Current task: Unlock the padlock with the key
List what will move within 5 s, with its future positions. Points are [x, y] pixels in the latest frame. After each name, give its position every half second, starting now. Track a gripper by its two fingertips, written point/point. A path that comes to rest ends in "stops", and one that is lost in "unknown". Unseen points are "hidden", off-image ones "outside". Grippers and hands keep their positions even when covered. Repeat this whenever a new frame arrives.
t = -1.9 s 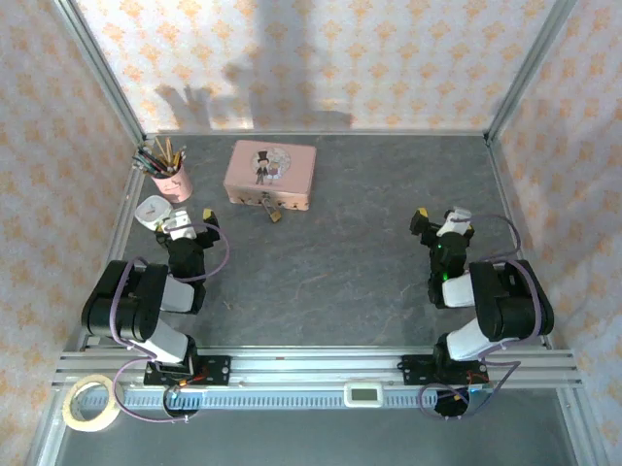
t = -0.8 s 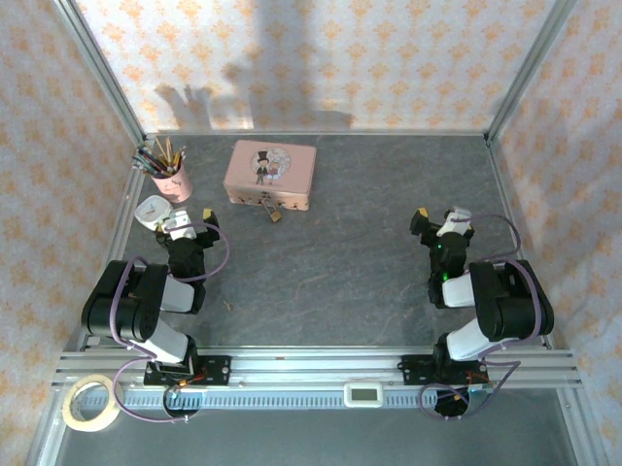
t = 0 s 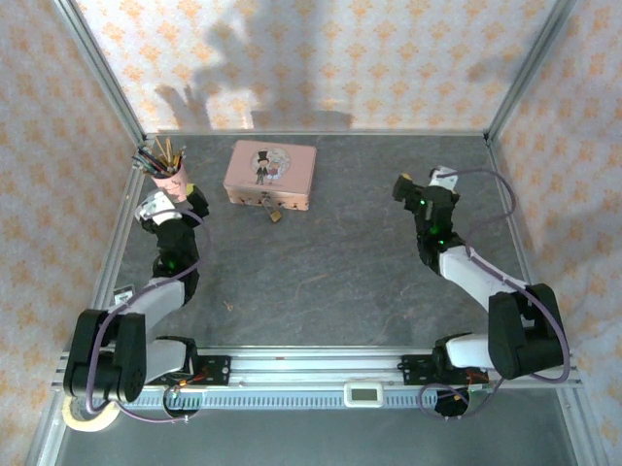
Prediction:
robot's left gripper: [154, 203]/[187, 187] [212, 238]/[237, 228] [211, 302]/[230, 291] [224, 305]/[229, 302] [247, 291]/[247, 291] [303, 259]/[308, 258] [268, 232]/[282, 224] [259, 227]/[271, 217] [259, 235]/[270, 224] [263, 233]/[273, 222] [298, 238]/[306, 229]
robot's right gripper: [408, 178]/[441, 188] [376, 214]/[408, 224] [374, 229]/[405, 238] [374, 229]/[405, 238] [374, 228]/[406, 238] [370, 229]/[401, 239] [321, 252]/[343, 252] [308, 265]/[326, 264] [315, 263]/[326, 262] [329, 260]/[329, 260] [331, 241]/[331, 241]

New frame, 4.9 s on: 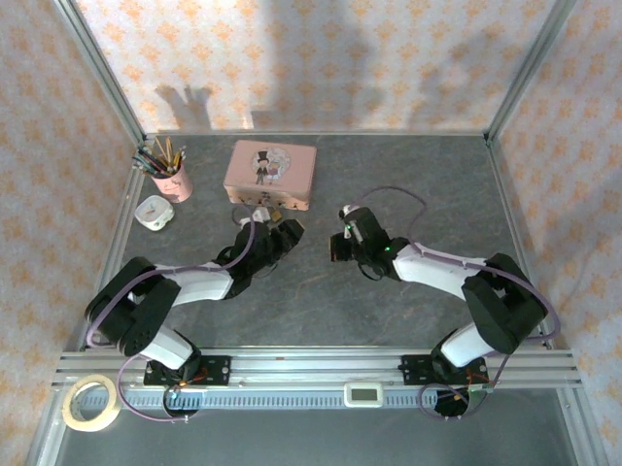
small metal key: hidden hidden [336, 265] [337, 265] [333, 255] [330, 245] [327, 240] [323, 235] stops
robot's left gripper: [292, 234]/[301, 225] [301, 238]/[308, 228] [303, 233]/[310, 223] [303, 232]/[311, 223] [303, 232]/[311, 222] [319, 238]/[325, 227] [324, 235]/[325, 221] [323, 235]/[324, 220] [322, 238]/[321, 223] [321, 239]/[320, 224] [319, 233]/[318, 225]
robot's right gripper: [333, 243]/[333, 243] [330, 252]/[330, 252] [340, 261]/[351, 261] [345, 263]/[351, 263] [343, 259]/[343, 259] [335, 241]/[335, 241] [331, 234]/[331, 234] [326, 226]/[326, 226] [322, 227]/[322, 227] [320, 228]/[320, 228] [322, 235]/[322, 235]

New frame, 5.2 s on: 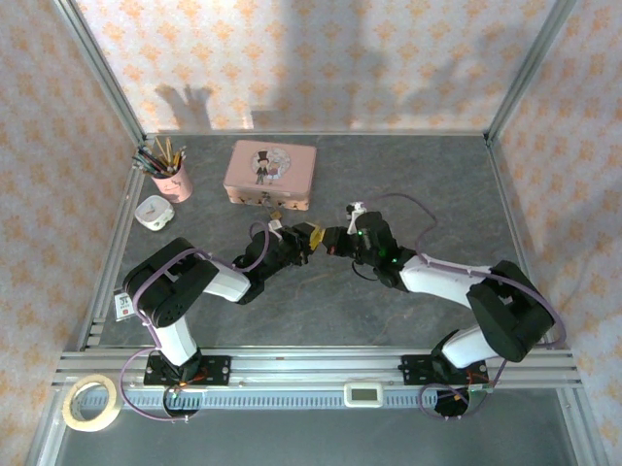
small metal key: [322, 239] [322, 238] [316, 259] [314, 260] [314, 260] hidden hidden [314, 222] [313, 216] stops
robot's left gripper: [319, 230]/[318, 227] [319, 227]/[319, 227] [321, 196]/[321, 196] [315, 185]/[315, 185] [270, 205]/[270, 205] [260, 216]/[261, 214] [257, 215]/[260, 211] [275, 219]/[279, 208] [301, 228]/[299, 214] [310, 230]/[304, 216] [309, 219]/[302, 207]
robot's right gripper: [323, 234]/[323, 234] [324, 232]/[324, 232] [332, 206]/[344, 208] [344, 207]/[355, 210] [312, 246]/[325, 243] [306, 260]/[317, 255] [312, 256]/[312, 256] [319, 219]/[319, 219] [315, 215]/[315, 215] [317, 212]/[317, 212] [316, 217]/[316, 217]

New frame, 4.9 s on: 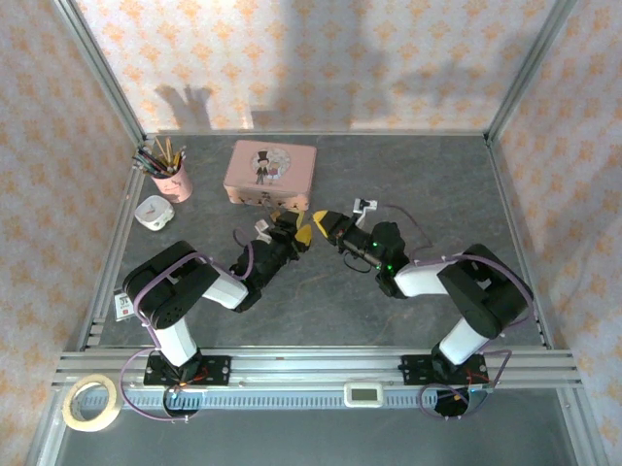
small metal key: [312, 217] [311, 216] [310, 217] [312, 217] [317, 216] [322, 214] stops
robot's left gripper: [308, 224]/[302, 211] [308, 213]/[304, 206] [308, 213]/[308, 213] [309, 210]/[309, 210] [318, 203]/[318, 203] [323, 205]/[323, 205] [325, 202]/[325, 202] [306, 195]/[311, 193] [313, 196]/[317, 196] [322, 204]/[322, 204] [324, 202]/[324, 202]
robot's right gripper: [316, 215]/[316, 215] [316, 218]/[316, 218] [316, 218]/[316, 218] [321, 200]/[327, 203] [331, 208]/[339, 208] [327, 213]/[330, 212] [326, 212]/[327, 211] [326, 215]/[326, 215] [326, 214]/[326, 214] [324, 213]/[324, 213] [328, 213]/[331, 212]

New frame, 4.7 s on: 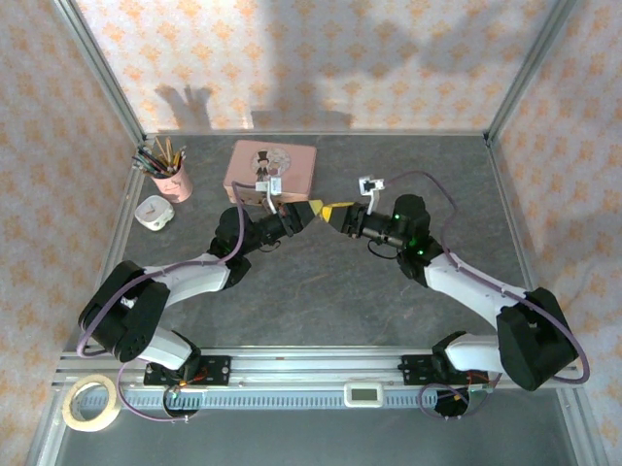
small metal key: [321, 211] [323, 210] [324, 210] [324, 210] [324, 211] [332, 210] [338, 214] [341, 217] [341, 217] [337, 224] [320, 233]
brass padlock: hidden hidden [273, 212] [273, 212] hidden [273, 212] hidden hidden hidden hidden [289, 211]
robot's left gripper: [321, 203]/[321, 203] [325, 203]/[325, 203] [324, 200]/[324, 200] [325, 201]/[325, 201] [313, 196]/[316, 194] [262, 214]/[274, 206] [258, 219]/[272, 212] [267, 213]/[281, 208] [273, 207]/[278, 205] [287, 213]/[288, 213] [291, 212]/[292, 211]
robot's right gripper: [323, 210]/[328, 209] [327, 210]/[330, 209] [327, 209]/[329, 209] [327, 210]/[328, 210] [327, 212]/[327, 212] [338, 210]/[338, 210] [343, 214]/[343, 214] [345, 216]/[345, 216] [345, 215]/[345, 215] [341, 225]/[341, 225] [325, 238]/[325, 238]

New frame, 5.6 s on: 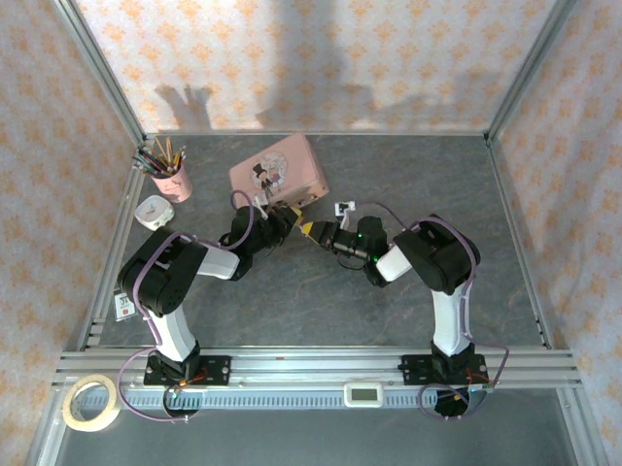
pink tin box: [278, 177] [278, 177] [280, 177] [281, 178] [282, 178] [283, 178] [284, 176] [288, 174] stops
robot's right gripper: [304, 228]/[304, 228] [313, 234]/[313, 234] [313, 232]/[313, 232] [312, 230]/[312, 230] [309, 228]/[309, 228] [308, 225]/[308, 225] [308, 224]/[308, 224] [309, 218]/[309, 218] [310, 219]/[310, 219] [318, 216]/[316, 221] [322, 223]/[323, 230]

